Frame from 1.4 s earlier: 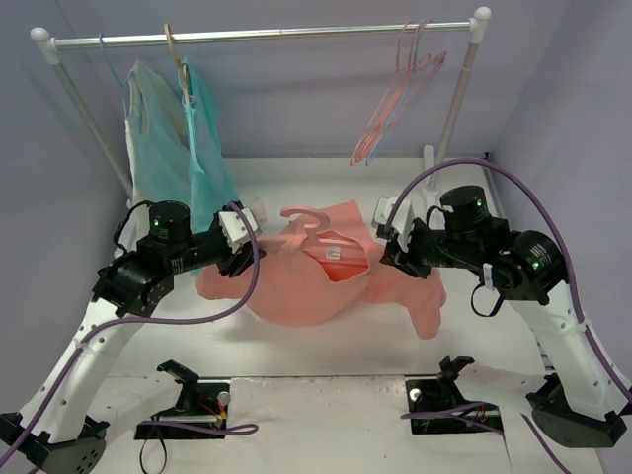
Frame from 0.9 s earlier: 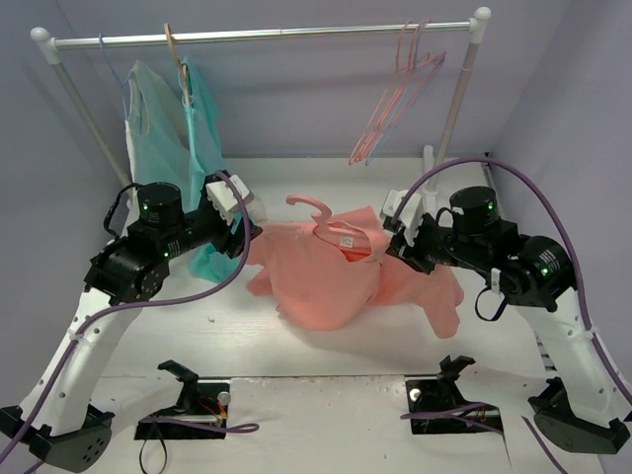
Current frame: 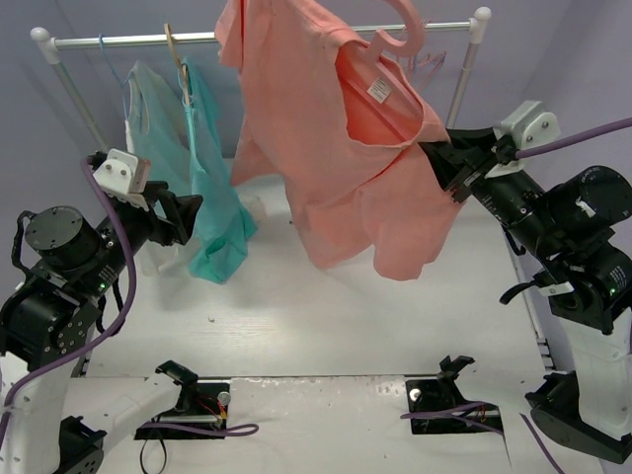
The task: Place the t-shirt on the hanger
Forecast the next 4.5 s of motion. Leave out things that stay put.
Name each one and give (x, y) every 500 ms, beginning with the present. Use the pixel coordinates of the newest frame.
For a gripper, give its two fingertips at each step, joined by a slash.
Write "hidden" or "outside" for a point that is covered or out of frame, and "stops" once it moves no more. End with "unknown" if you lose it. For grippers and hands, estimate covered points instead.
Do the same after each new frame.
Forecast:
pink t-shirt: (338, 133) (334, 170) (320, 176) (304, 156) (292, 151) (284, 152) (275, 152) stops
thick pink plastic hanger: (363, 67) (328, 100) (310, 98) (292, 82) (277, 80) (266, 85) (257, 89) stops
robot's left gripper: (177, 183)/(203, 193) (176, 207)/(202, 214) (172, 250)/(196, 253) (166, 261)/(191, 264) (161, 268)/(186, 271) (158, 276)/(183, 278) (159, 271)/(185, 273) (156, 259)/(182, 260) (153, 269)/(179, 269) (161, 280)/(186, 277)
robot's right gripper: (419, 130)/(422, 127) (385, 156)/(388, 153) (348, 147)/(351, 145) (315, 118)/(317, 117) (286, 124)/(288, 123) (257, 132)/(279, 124) (310, 135)/(353, 114) (426, 211)/(473, 202) (462, 236)/(508, 234) (462, 247)/(508, 242)

